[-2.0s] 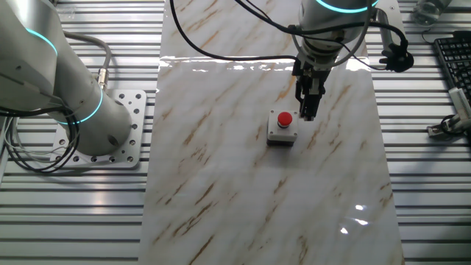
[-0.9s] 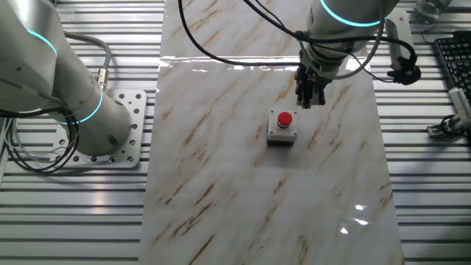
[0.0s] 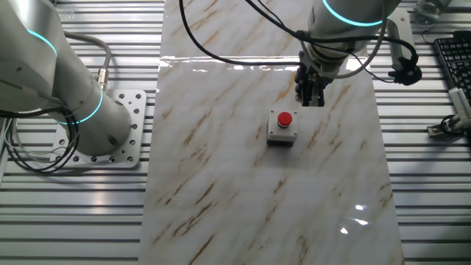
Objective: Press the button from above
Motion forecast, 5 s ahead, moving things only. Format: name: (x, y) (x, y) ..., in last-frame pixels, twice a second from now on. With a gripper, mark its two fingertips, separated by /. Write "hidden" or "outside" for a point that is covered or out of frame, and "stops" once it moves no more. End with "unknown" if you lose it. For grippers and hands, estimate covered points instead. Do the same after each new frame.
gripper: (300, 98)/(300, 98) (297, 99)/(297, 99) (293, 101)/(293, 101) (291, 105)/(291, 105) (292, 109)/(292, 109) (292, 112)/(292, 112) (290, 114)/(290, 114) (287, 115)/(287, 115) stops

